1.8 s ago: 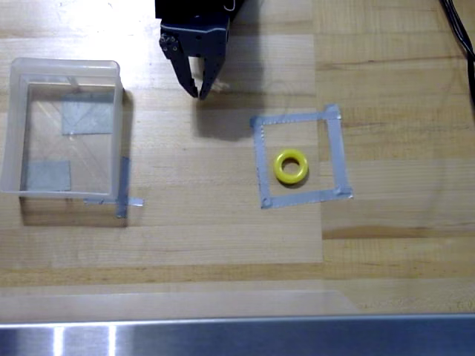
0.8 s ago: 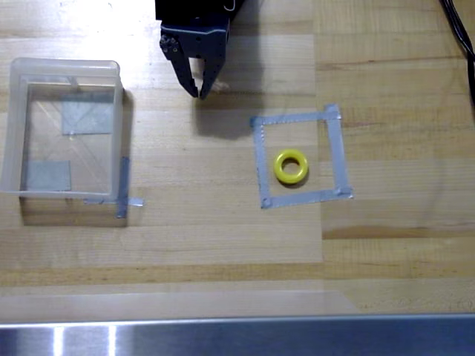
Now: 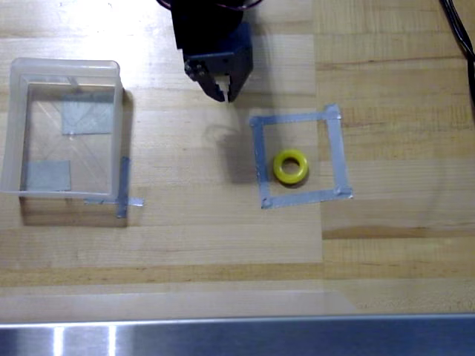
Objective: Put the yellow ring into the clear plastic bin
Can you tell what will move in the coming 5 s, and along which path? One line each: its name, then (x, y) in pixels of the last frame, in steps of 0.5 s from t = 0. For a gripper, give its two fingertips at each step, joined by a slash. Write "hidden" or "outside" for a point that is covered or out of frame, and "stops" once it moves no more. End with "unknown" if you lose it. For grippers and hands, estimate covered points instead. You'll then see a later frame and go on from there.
yellow ring: (291, 166) (291, 166) (291, 166) (291, 166) (291, 166) (291, 166) (299, 161) (190, 130) (100, 108) (85, 122) (69, 136)
gripper: (226, 99)/(225, 99) (269, 142)/(265, 143) (286, 151)/(251, 159) (290, 168)/(254, 174) (288, 167)/(252, 170) (285, 166)/(251, 167) (287, 164)/(282, 164) (248, 144)/(243, 144) (78, 97)/(74, 94) (60, 113)/(57, 110) (70, 138)/(66, 135)

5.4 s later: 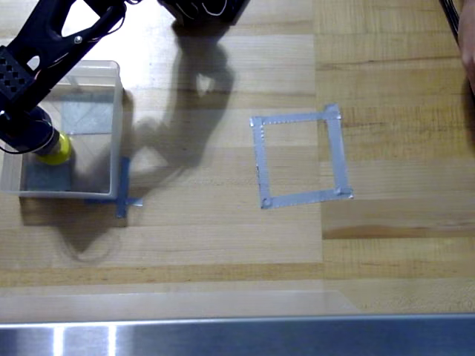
gripper: (45, 148)/(41, 145) (49, 147)/(45, 144) (51, 149)/(36, 138) (45, 152)/(25, 139) (89, 125)/(65, 115) (174, 120)/(171, 119) (183, 115)/(170, 112) (187, 114)/(175, 111) (199, 114)/(186, 113) stops

